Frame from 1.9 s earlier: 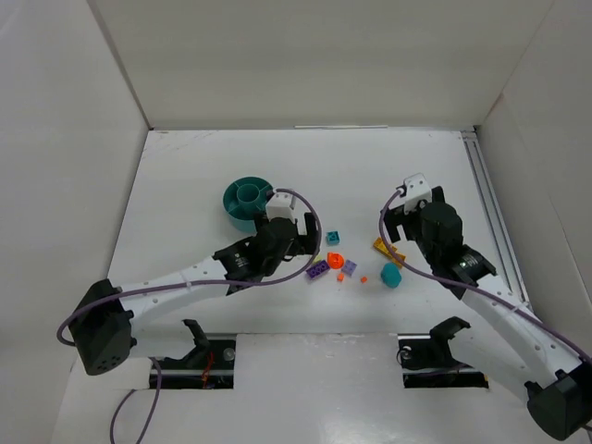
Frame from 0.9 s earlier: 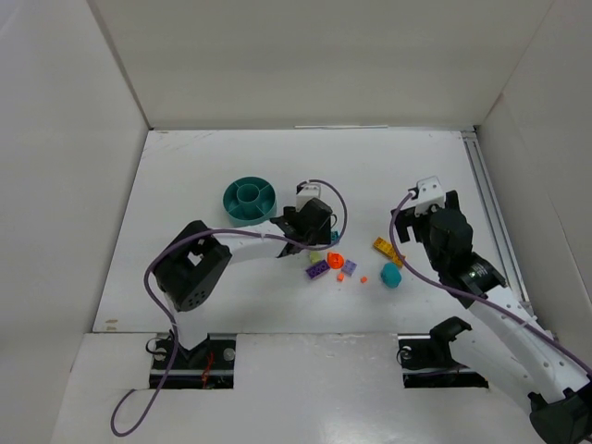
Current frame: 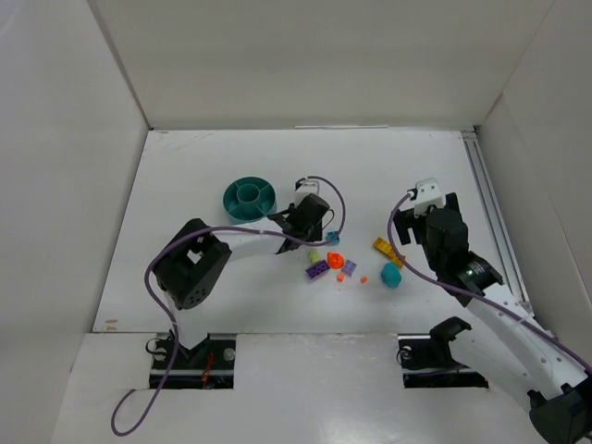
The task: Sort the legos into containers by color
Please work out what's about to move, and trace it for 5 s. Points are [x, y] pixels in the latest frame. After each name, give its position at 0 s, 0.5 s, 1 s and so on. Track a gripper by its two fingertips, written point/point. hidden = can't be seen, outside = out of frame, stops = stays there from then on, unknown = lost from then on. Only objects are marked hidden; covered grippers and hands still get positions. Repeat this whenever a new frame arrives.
robot's left gripper: [307, 229]/[316, 230] [243, 183]/[253, 179] [223, 188]/[232, 184] [222, 188]/[233, 185] [217, 185]/[248, 176] [279, 216]/[309, 220] [298, 246]/[324, 252] [311, 249]/[325, 252] [315, 253]/[324, 255] [310, 245]/[316, 246] [272, 199]/[278, 198]
robot's right gripper: [406, 218]/[441, 207] [405, 218]/[440, 207] [404, 219]/[439, 208] [403, 220]/[437, 209] [400, 221]/[434, 209] [382, 237]/[408, 220] [391, 237]/[421, 222] [397, 235]/[428, 221] stops

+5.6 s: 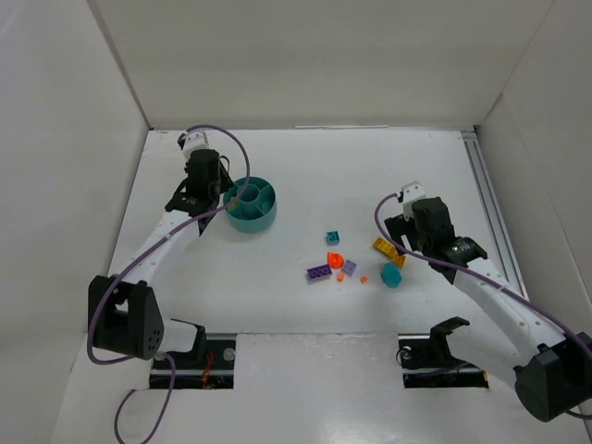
robot's left gripper: [216, 176]/[223, 174] [220, 186]/[230, 182] [222, 183]/[253, 175] [301, 226]/[330, 236] [321, 235]/[349, 244] [326, 250]/[345, 255] [332, 257]/[341, 259] [333, 255]/[338, 256] [335, 254]/[336, 255] [333, 249]/[342, 252] [335, 250]/[342, 252]
robot's right gripper: [401, 237]/[433, 223] [402, 237]/[433, 223] [400, 238]/[431, 224] [402, 239]/[433, 225] [408, 247]/[440, 237] [404, 252]/[435, 241] stops

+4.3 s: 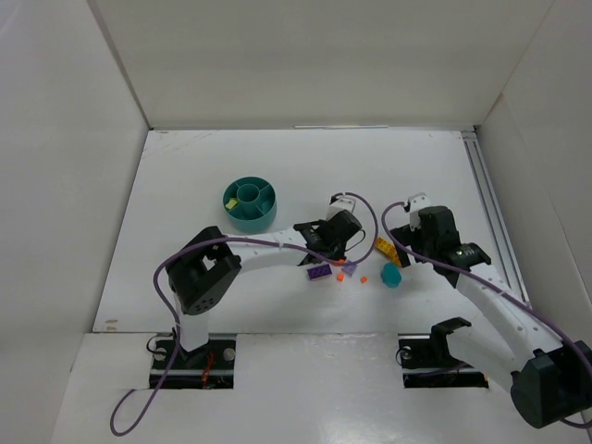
round orange lego piece: [338, 259] [337, 259] [336, 259] [336, 259] hidden hidden hidden hidden [246, 201] [247, 204] [250, 210]
robot's left gripper: [337, 249]/[338, 249] [334, 250]/[344, 253] [337, 250]/[342, 252] [336, 251]/[340, 252] [323, 230]/[327, 230] [246, 191]/[250, 190] [238, 201]/[242, 199] [232, 201]/[235, 198] [235, 196]/[238, 194] [238, 201]/[240, 198] [237, 203]/[241, 199]

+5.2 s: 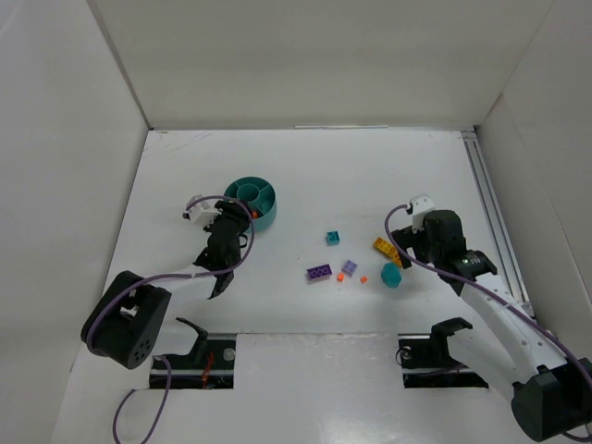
robot's left gripper: [236, 207]/[243, 199] [244, 196]/[270, 184] [256, 225]/[286, 218] [250, 229]/[281, 222] [247, 230]/[278, 222] [225, 243]/[253, 225] [207, 248]/[232, 223] [206, 251]/[230, 225] [206, 251]/[230, 225] [206, 250]/[230, 225] [246, 236]/[276, 228]
robot's right gripper: [403, 251]/[433, 238] [385, 256]/[409, 237] [346, 293]/[356, 271] [336, 286]/[344, 272] [336, 281]/[339, 275] [326, 261]/[329, 257] [266, 203]/[269, 198] [255, 206]/[257, 201] [249, 203]/[252, 199] [246, 208]/[254, 196] [274, 201]/[296, 176]

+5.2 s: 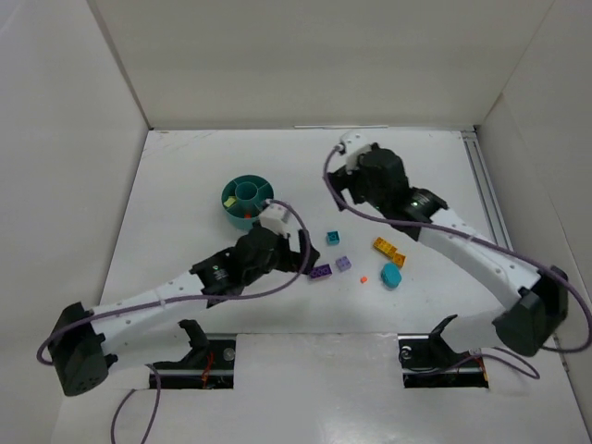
robot's left gripper: [288, 245]/[319, 253] [365, 270]/[378, 286] [367, 275]/[375, 285] [361, 271]/[369, 280] [364, 274]/[368, 279] [364, 276]/[366, 277] [361, 261]/[363, 263] [287, 204]/[289, 204] [247, 201]/[249, 200] [241, 203]/[255, 200] [253, 204]/[286, 204]
robot's right gripper: [334, 190]/[364, 170] [416, 224]/[451, 216] [419, 230]/[450, 222] [419, 230]/[449, 222] [420, 229]/[451, 221] [420, 232]/[451, 224] [421, 232]/[451, 224] [421, 233]/[452, 225] [422, 233]/[452, 225] [421, 233]/[451, 225] [408, 235]/[436, 221]

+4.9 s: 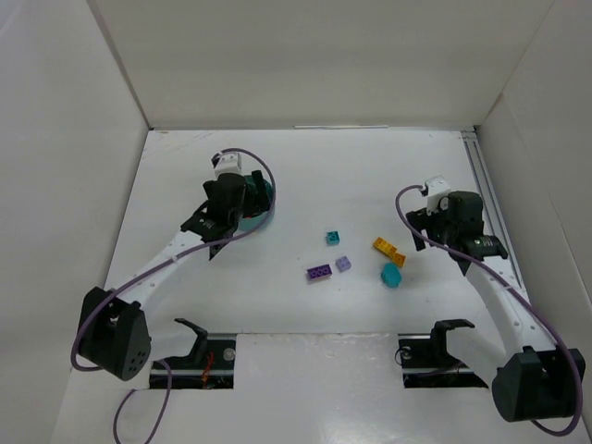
robot's left gripper: [235, 200]/[267, 195] [298, 249]/[327, 265] [312, 267]/[335, 286] [318, 272]/[327, 280] [314, 269]/[333, 285] [328, 269]/[335, 275] [310, 231]/[320, 235] [265, 182]/[275, 181] [264, 190]/[274, 188] [261, 187]/[272, 185] [256, 188]/[284, 186]
robot's right gripper: [414, 233]/[443, 222] [394, 245]/[419, 228] [394, 244]/[419, 227] stops

